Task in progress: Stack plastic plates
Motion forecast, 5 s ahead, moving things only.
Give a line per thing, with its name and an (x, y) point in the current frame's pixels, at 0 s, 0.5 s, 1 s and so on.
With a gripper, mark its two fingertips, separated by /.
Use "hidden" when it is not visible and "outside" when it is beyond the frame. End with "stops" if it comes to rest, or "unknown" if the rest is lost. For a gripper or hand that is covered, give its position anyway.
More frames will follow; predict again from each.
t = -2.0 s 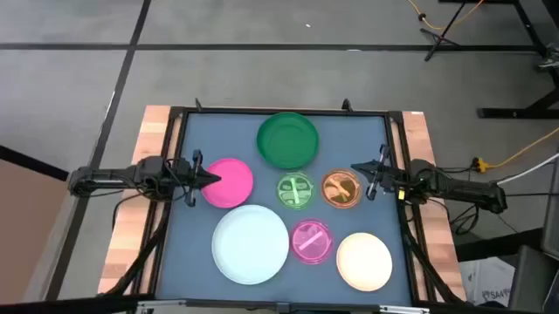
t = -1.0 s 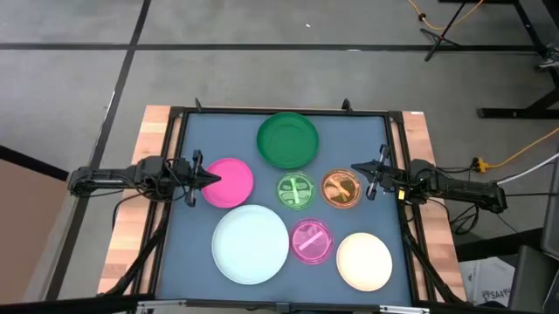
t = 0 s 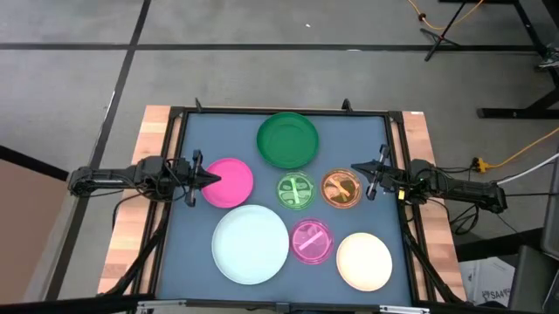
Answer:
robot's right gripper: (351, 166)/(351, 166) (352, 165)/(354, 159) (354, 162)/(360, 149) (353, 152)/(360, 139) (339, 134)/(348, 122) (325, 113)/(333, 101) (321, 108)/(328, 97) (318, 118)/(323, 108) (314, 130)/(319, 121) (313, 138)/(316, 129) (313, 136)/(315, 131)

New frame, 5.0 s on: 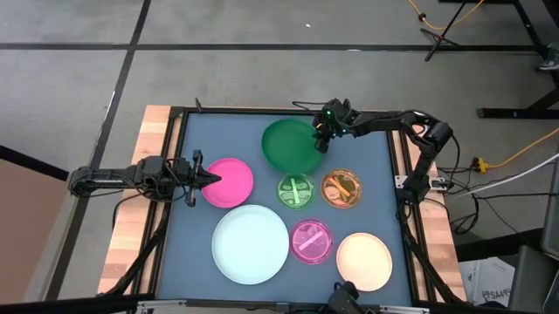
dark green plate: (293, 147) (299, 156) (297, 153) (292, 150) (282, 149) (277, 174) (273, 205) (268, 237) (263, 239) (258, 240) (253, 241)
robot's right gripper: (313, 136)/(315, 131) (312, 132)/(312, 132) (311, 129)/(311, 129) (300, 116)/(300, 116) (289, 115)/(289, 115) (275, 124)/(275, 124) (263, 166)/(263, 166) (256, 199)/(256, 199) (249, 205)/(249, 205) stops

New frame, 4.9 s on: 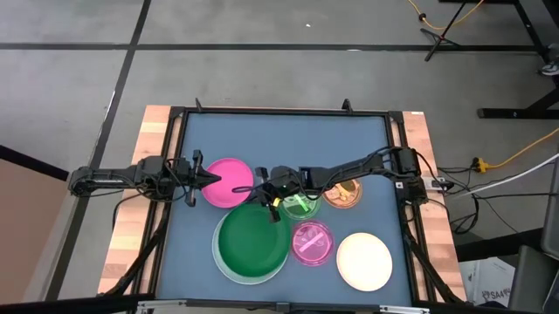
robot's left gripper: (221, 179)/(221, 179) (221, 179)/(221, 179) (221, 179)/(221, 179) (221, 167)/(221, 167) (220, 163)/(220, 163) (217, 158)/(217, 160) (213, 145)/(214, 151) (227, 137)/(230, 143) (231, 136)/(235, 141) (224, 144)/(228, 148) (221, 153)/(226, 157)
robot's right gripper: (246, 202)/(246, 202) (246, 204)/(245, 202) (247, 205)/(246, 200) (265, 193)/(264, 189) (297, 188)/(296, 183) (332, 187)/(331, 182) (343, 184)/(343, 178) stops

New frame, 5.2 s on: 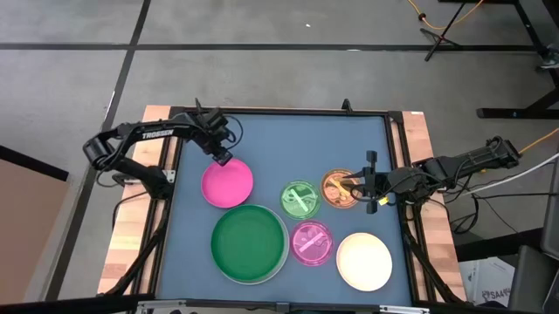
bright pink plate: (227, 182) (227, 182) (229, 178) (238, 176) (252, 168) (261, 179) (258, 215) (250, 235) (246, 241) stops
robot's left gripper: (221, 155)/(226, 159) (221, 161)/(225, 165) (222, 163)/(224, 166) (226, 165)/(227, 165) (241, 145)/(241, 145) (250, 163)/(250, 163) (249, 195)/(249, 195) (242, 210)/(242, 210) (241, 215)/(241, 215) stops

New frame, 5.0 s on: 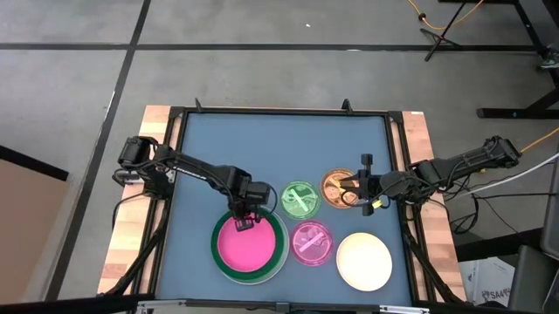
cream plate: (364, 262) (364, 262) (364, 262) (364, 262) (364, 262) (364, 262) (364, 261) (364, 261) (367, 263) (365, 257) (351, 239)
robot's left gripper: (242, 214)/(243, 217) (242, 215)/(243, 219) (248, 217)/(249, 221) (251, 215)/(252, 219) (252, 214)/(253, 218) (252, 214)/(253, 218) (252, 214)/(253, 218) (252, 214)/(253, 218) (255, 214)/(255, 218) (262, 215)/(263, 218) (274, 215)/(275, 219)
robot's right gripper: (340, 186)/(340, 181) (340, 189)/(340, 184) (344, 207)/(342, 202) (348, 225)/(342, 216) (349, 235)/(343, 224) (352, 237)/(346, 228) (357, 243)/(350, 234) (355, 240)/(351, 236) (353, 240)/(353, 239) (354, 242)/(354, 242) (350, 234)/(350, 234)

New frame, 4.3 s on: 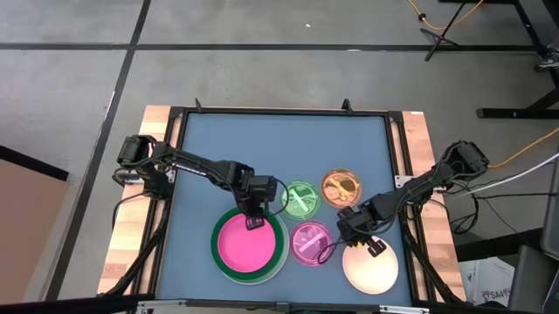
cream plate: (370, 264) (357, 247) (343, 229) (329, 211) (322, 202) (315, 193) (310, 188) (309, 190) (299, 197) (284, 209) (269, 221)
robot's left gripper: (259, 214)/(260, 218) (269, 215)/(269, 219) (284, 211)/(284, 215) (298, 189)/(300, 192) (298, 176)/(301, 180) (294, 173)/(297, 177) (293, 172)/(295, 174) (292, 172)/(293, 172) (294, 174)/(294, 175) (291, 176)/(291, 177) (264, 194)/(264, 194)
robot's right gripper: (354, 242)/(353, 242) (352, 241)/(352, 241) (343, 220)/(343, 220) (328, 186)/(328, 186) (320, 167)/(320, 167) (316, 163)/(316, 163) (314, 164)/(314, 164) (314, 166)/(314, 163) (313, 169)/(313, 162) (326, 161)/(326, 153) (336, 163)/(336, 155)

